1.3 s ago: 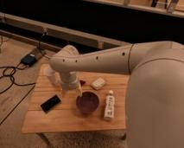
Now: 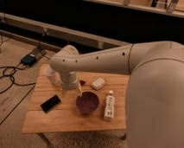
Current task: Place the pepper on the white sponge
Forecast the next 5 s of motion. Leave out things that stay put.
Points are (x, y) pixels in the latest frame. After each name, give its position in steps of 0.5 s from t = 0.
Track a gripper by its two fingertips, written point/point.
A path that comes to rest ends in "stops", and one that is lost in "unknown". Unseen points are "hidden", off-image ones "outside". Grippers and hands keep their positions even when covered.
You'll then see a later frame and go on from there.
robot's right gripper: (64, 98)/(82, 96) (64, 98)/(82, 96) (65, 96)/(83, 94) (68, 92)/(84, 88) (72, 91)/(85, 82) (74, 86)/(84, 77) (75, 88)/(83, 78) (74, 90)/(80, 80) (72, 89)/(79, 79) (73, 89)/(79, 80) (77, 85)/(78, 83)

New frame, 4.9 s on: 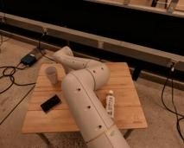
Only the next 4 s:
robot's right gripper: (76, 86)/(78, 83) (78, 81)/(78, 80) (84, 74)/(85, 74) (90, 73)/(91, 73) (94, 75)/(95, 75) (96, 79)/(97, 78) (95, 83)/(100, 79) (92, 86)/(103, 77) (91, 86)/(103, 77)

